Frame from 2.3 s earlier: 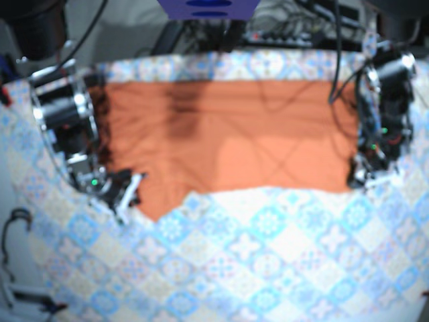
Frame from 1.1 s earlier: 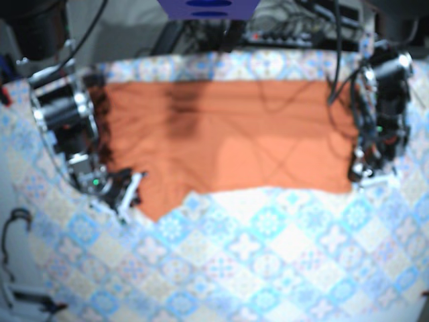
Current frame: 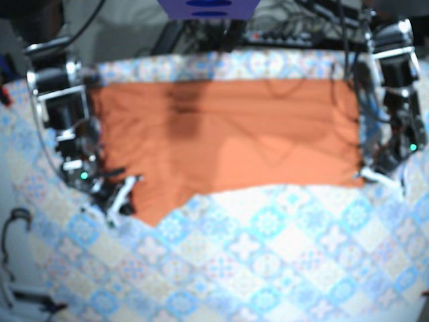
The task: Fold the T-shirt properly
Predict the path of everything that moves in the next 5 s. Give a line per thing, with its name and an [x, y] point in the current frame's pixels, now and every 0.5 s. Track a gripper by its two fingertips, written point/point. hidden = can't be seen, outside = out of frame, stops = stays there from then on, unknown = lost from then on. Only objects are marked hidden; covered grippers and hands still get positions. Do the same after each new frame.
orange T-shirt: [221, 138] [220, 138] [220, 138] [220, 138] [220, 138] [220, 138] [220, 138] [220, 138] [219, 138] [218, 138] [214, 132]
robot's left gripper: [362, 173]/[361, 174] [354, 179]/[353, 179] [352, 169]/[352, 169] [352, 170]/[352, 170] [352, 170]/[352, 171] [352, 171]/[352, 171] [352, 167]/[352, 168] [353, 168]/[352, 168] [352, 164]/[351, 164] [351, 160]/[350, 160] [350, 150]/[349, 150]
robot's right gripper: [137, 200]/[135, 201] [120, 196]/[118, 197] [125, 196]/[110, 202] [145, 191]/[131, 199] [147, 201]/[132, 207] [140, 199]/[125, 205] [154, 192]/[140, 200] [151, 193]/[140, 199] [145, 194]/[144, 194] [135, 206]/[134, 207] [114, 183]/[114, 183]

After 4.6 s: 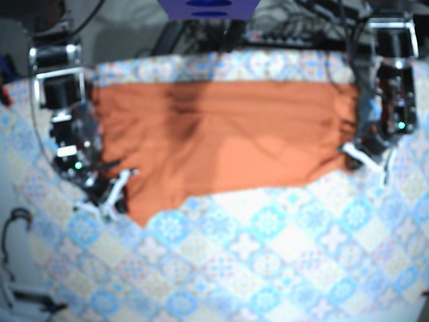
orange T-shirt: [217, 138] [213, 131] [219, 130] [217, 126] [217, 127] [217, 128] [217, 128] [217, 128] [217, 128] stops
robot's left gripper: [348, 160]/[347, 160] [351, 150]/[350, 150] [363, 154]/[363, 154] [363, 147]/[362, 147] [364, 143]/[364, 143] [347, 161]/[342, 160] [342, 179]/[335, 179] [326, 177]/[319, 178] [323, 175]/[322, 175] [325, 171]/[324, 171] [332, 161]/[331, 161]
robot's right gripper: [128, 204]/[127, 204] [113, 181]/[113, 181] [105, 168]/[104, 169] [99, 156]/[99, 156] [95, 147]/[94, 148] [96, 146]/[95, 146] [96, 145]/[95, 145] [96, 145]/[95, 145] [96, 145]/[95, 145] [96, 144]/[95, 145] [97, 138]/[96, 139]

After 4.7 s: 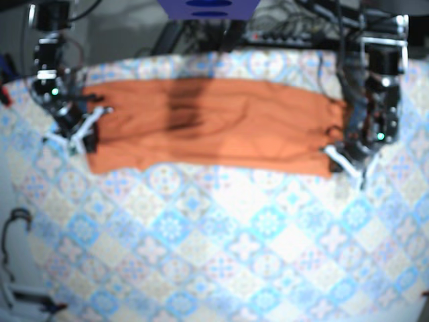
orange T-shirt: [214, 126] [214, 124] [214, 122] [213, 117] [210, 114] [209, 112] [209, 111] [210, 111] [209, 110] stops
robot's left gripper: [331, 163]/[330, 163] [331, 156]/[330, 156] [336, 158]/[335, 157] [348, 152]/[347, 152] [346, 141]/[345, 141] [345, 130]/[344, 129] [345, 129]/[344, 129] [347, 134]/[346, 133] [348, 124]/[347, 124] [345, 117]/[344, 117] [350, 111]/[342, 109]
robot's right gripper: [96, 144]/[95, 144] [97, 137]/[97, 137] [95, 137]/[95, 137] [89, 131]/[88, 131] [85, 119]/[84, 119] [92, 112]/[91, 113] [96, 109]/[96, 109] [98, 106]/[98, 106] [98, 106]/[98, 106] [98, 104]/[92, 105] [101, 101]/[89, 104]

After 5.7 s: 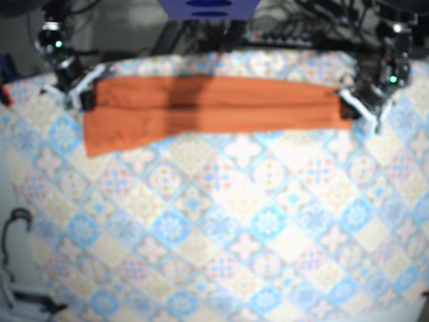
robot's right gripper: [96, 101]/[94, 101] [101, 95]/[98, 96] [102, 102]/[88, 105] [91, 104]/[77, 106] [91, 106]/[77, 107] [97, 106]/[83, 108] [100, 103]/[97, 104] [100, 90]/[98, 91] [104, 95]/[92, 98] [104, 108]/[92, 110] [105, 104]/[93, 106]

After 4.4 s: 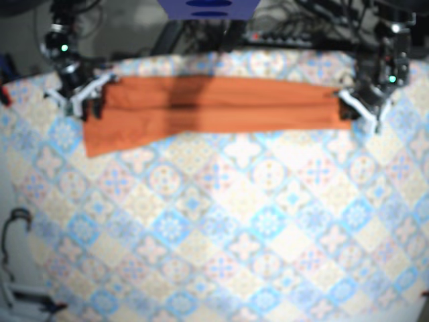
robot's right gripper: [104, 106]/[92, 108] [104, 104]/[93, 106] [113, 105]/[103, 107] [109, 104]/[108, 105] [108, 96]/[107, 97] [108, 92]/[106, 93] [110, 82]/[109, 83] [107, 80]/[105, 80] [126, 70]/[119, 73] [129, 71]/[116, 74] [120, 76]/[118, 77]

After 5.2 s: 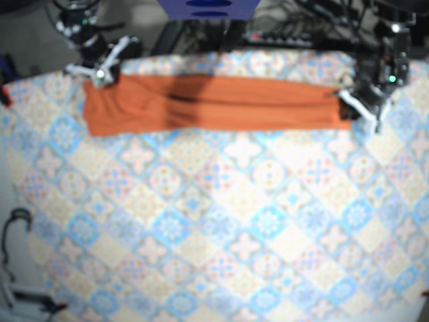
orange T-shirt: [209, 104] [209, 104] [209, 104] [209, 104] [209, 104] [209, 104] [209, 104] [211, 104] [219, 103] stops
robot's left gripper: [349, 109]/[342, 107] [349, 109]/[342, 108] [349, 107]/[342, 106] [349, 107]/[342, 106] [349, 107]/[342, 106] [349, 107]/[342, 106] [349, 107]/[342, 106] [349, 107]/[342, 106] [365, 102]/[355, 102] [374, 103]/[348, 104] [375, 89]/[355, 96]
robot's right gripper: [118, 75]/[115, 76] [121, 92]/[119, 93] [120, 101]/[117, 102] [113, 103]/[113, 104] [113, 121]/[112, 121] [127, 129]/[126, 129] [131, 114]/[118, 121] [121, 131]/[102, 141] stops

